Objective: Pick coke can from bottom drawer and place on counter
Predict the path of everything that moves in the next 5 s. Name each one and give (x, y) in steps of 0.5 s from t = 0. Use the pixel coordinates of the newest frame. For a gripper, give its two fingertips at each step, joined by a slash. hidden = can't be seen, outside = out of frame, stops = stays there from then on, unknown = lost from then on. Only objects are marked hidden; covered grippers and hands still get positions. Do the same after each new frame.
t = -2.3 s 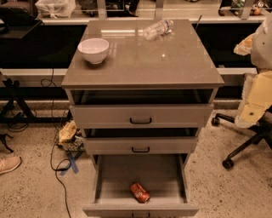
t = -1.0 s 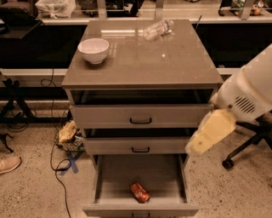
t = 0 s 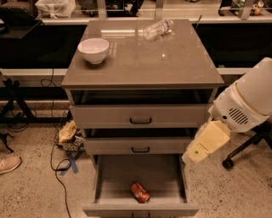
robot gripper with yellow fingers: (186, 161)/(210, 111) (160, 162)/(183, 125) (140, 162)/(162, 135) (140, 165)/(162, 137) (148, 174)/(168, 150) (155, 180)/(173, 159) (155, 187)/(173, 168) (150, 192)/(167, 175) (141, 194)/(158, 177) (134, 196)/(151, 179) (131, 195)/(147, 179)

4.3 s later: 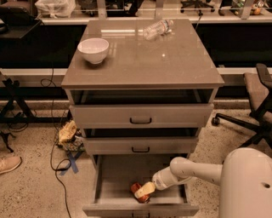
red coke can: (140, 193) (140, 193) (140, 193) (140, 193) (140, 193) (140, 193) (140, 193) (141, 189) (147, 184) (155, 179) (162, 175)
robot gripper with yellow fingers: (136, 196)/(152, 179) (132, 195)/(148, 179) (128, 194)/(144, 180) (126, 195)/(141, 181) (126, 196)/(141, 182) (128, 195)/(140, 185) (130, 193)/(140, 185) (131, 189)/(140, 179) (137, 184)/(145, 172) (145, 180)/(154, 168) (152, 176)/(159, 162)

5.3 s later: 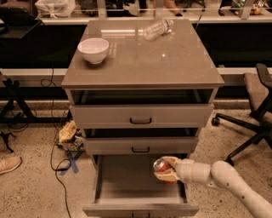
red coke can: (165, 172) (168, 169) (169, 168) (178, 155) (187, 137) (187, 128) (187, 102) (184, 85) (183, 72) (186, 59) (183, 56)
robot gripper with yellow fingers: (155, 175)/(162, 158) (158, 173)/(165, 156) (159, 173)/(166, 155) (167, 162)/(174, 141) (175, 146)/(182, 122) (174, 137)/(182, 113) (173, 112)/(182, 85) (170, 95)/(178, 68) (170, 80)/(178, 53) (171, 66)/(182, 41) (169, 61)/(180, 39)

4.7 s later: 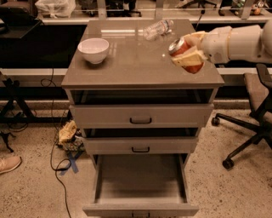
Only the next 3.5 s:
red coke can: (187, 55) (182, 56) (177, 57) (173, 57) (170, 57) stops
robot gripper with yellow fingers: (172, 61)/(183, 37) (168, 61)/(179, 40) (163, 61)/(174, 42) (160, 61)/(171, 43) (156, 60)/(167, 43) (155, 64)/(168, 44) (154, 68)/(168, 44) (153, 70)/(168, 44)

